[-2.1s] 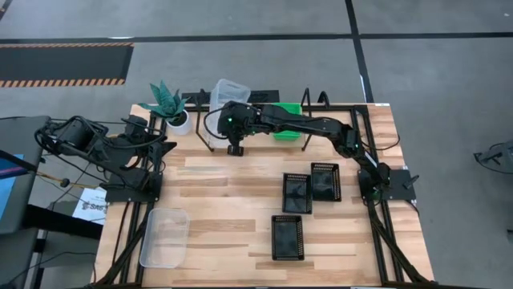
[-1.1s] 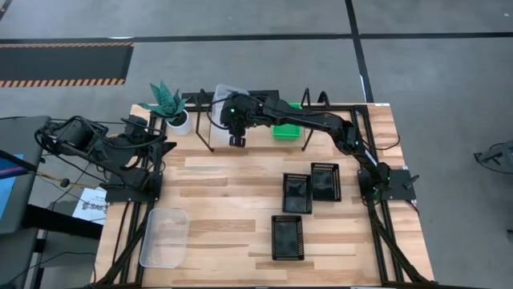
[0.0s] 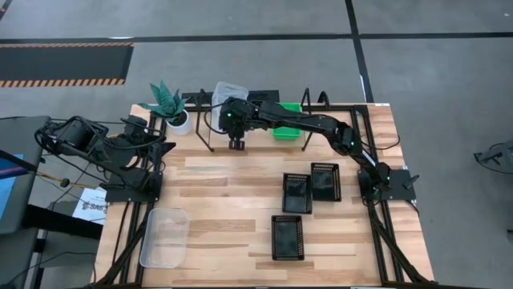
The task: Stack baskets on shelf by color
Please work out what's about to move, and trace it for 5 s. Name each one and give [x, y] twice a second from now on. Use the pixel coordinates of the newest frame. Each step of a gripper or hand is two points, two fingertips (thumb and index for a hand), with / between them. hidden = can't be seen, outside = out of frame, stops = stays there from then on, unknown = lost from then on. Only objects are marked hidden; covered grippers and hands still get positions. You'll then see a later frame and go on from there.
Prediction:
clear plastic container: [229, 108] [232, 102] [238, 103] [237, 107] [237, 112] stops
clear plastic container: [164, 238] [164, 238] [164, 238] [164, 238] [164, 238] [164, 238] [164, 238] [164, 238] [182, 238] [204, 229] [221, 215]
robot's left gripper: [167, 139]/[176, 144] [167, 139]/[176, 144] [167, 140]/[176, 145] [167, 140]/[176, 145] [167, 140]/[176, 145] [168, 169]/[174, 177] [164, 202]/[166, 218] [164, 203]/[165, 217] [182, 207]/[184, 215] [224, 199]/[224, 199] [229, 176]/[232, 186]
robot's right gripper: [228, 131]/[228, 124] [228, 126]/[228, 125] [234, 126]/[234, 126] [234, 130]/[234, 126] [236, 125]/[238, 115] [239, 176]/[240, 168] [243, 203]/[244, 194] [245, 217]/[246, 207] [251, 221]/[250, 211] [256, 218]/[256, 208] [255, 232]/[252, 217]

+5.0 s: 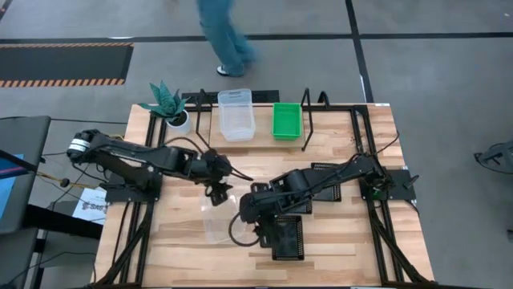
clear plastic container: [221, 215] [220, 214] [220, 214] [227, 210] [232, 196] [234, 167] [233, 119] [239, 97] [240, 96] [236, 98] [237, 102]
robot's left gripper: [229, 176]/[232, 186] [200, 171]/[206, 184] [193, 183]/[197, 196] [192, 182]/[196, 195] [192, 181]/[196, 195] [191, 177]/[196, 189] [192, 168]/[199, 179] [191, 165]/[199, 176] stops
robot's right gripper: [255, 232]/[252, 217] [234, 241]/[230, 226] [241, 242]/[237, 229] [242, 242]/[238, 229] [251, 233]/[250, 231] [243, 204]/[243, 203] [245, 137]/[245, 137] [248, 128]/[248, 128] [248, 123]/[248, 123] stops

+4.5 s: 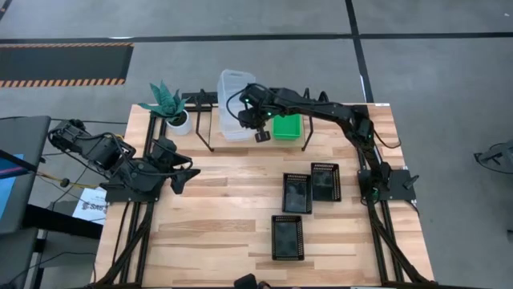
clear plastic container: [236, 115] [238, 114] [239, 114] [239, 115] [239, 115] [234, 115] [230, 116] [231, 116] [228, 116] stops
clear plastic container: [236, 117] [238, 117] [239, 117] [239, 117] [239, 117] [234, 118] [230, 118] [231, 118] [228, 118] stops
clear plastic container: [236, 98] [237, 102] [237, 106] [239, 112] [240, 112] [235, 113] [231, 114] [232, 114] [228, 114] stops
human hand: outside outside outside outside [282, 287]/[297, 279] outside outside [268, 286]/[277, 271] [264, 281]/[272, 264] outside outside
robot's right gripper: [247, 125]/[247, 122] [249, 126]/[247, 119] [250, 129]/[248, 118] [247, 125]/[246, 114] [269, 115]/[271, 106] [263, 122]/[264, 112] [243, 123]/[244, 113] [253, 111]/[255, 103] [249, 114]/[250, 107] [244, 108]/[246, 102] [280, 153]/[282, 146]

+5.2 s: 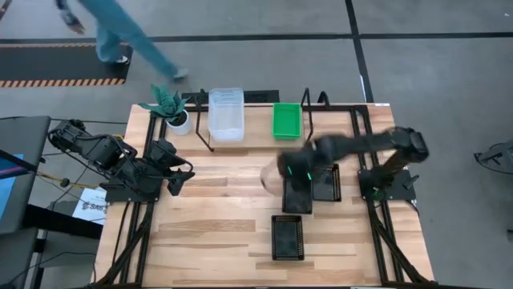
black plastic basket: [297, 193] [297, 193] [297, 193] [297, 192] [283, 163] [270, 135] [259, 112] [258, 116] [257, 120] stops
robot's right gripper: [293, 186]/[294, 178] [314, 219]/[313, 206] [309, 220]/[308, 208] [307, 213]/[307, 212] [295, 198]/[295, 197] [264, 135]/[264, 134] [263, 130]/[263, 129] [263, 134]/[263, 132] [263, 132]/[265, 126] [292, 155]/[296, 146] [324, 201]/[326, 189]

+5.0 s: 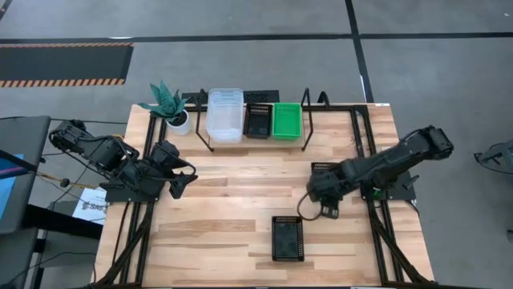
black plastic basket: [326, 182] [326, 182] [326, 181] [307, 161] [274, 103] [261, 104] [259, 111] [258, 115] stops
robot's right gripper: [324, 201]/[326, 189] [330, 206]/[331, 194] [325, 202]/[325, 202] [301, 185]/[301, 184] [267, 127]/[267, 127] [253, 124]/[253, 124] [255, 133]/[255, 133] [256, 134]/[256, 132] [257, 131]/[257, 124] [280, 180]/[278, 172] [303, 250]/[300, 237]

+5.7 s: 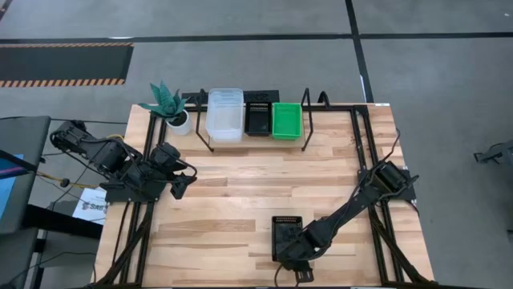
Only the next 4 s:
black plastic basket: [288, 238] [278, 222] [272, 117] [263, 105] [259, 110] [259, 112] [259, 114] stops
robot's right gripper: [293, 270]/[291, 257] [286, 244]/[286, 244] [268, 145]/[268, 145] [258, 126]/[258, 125] [262, 130]/[262, 130] [261, 130]/[261, 128] [261, 131]/[261, 125] [260, 123]/[261, 113] [309, 116]/[310, 103]

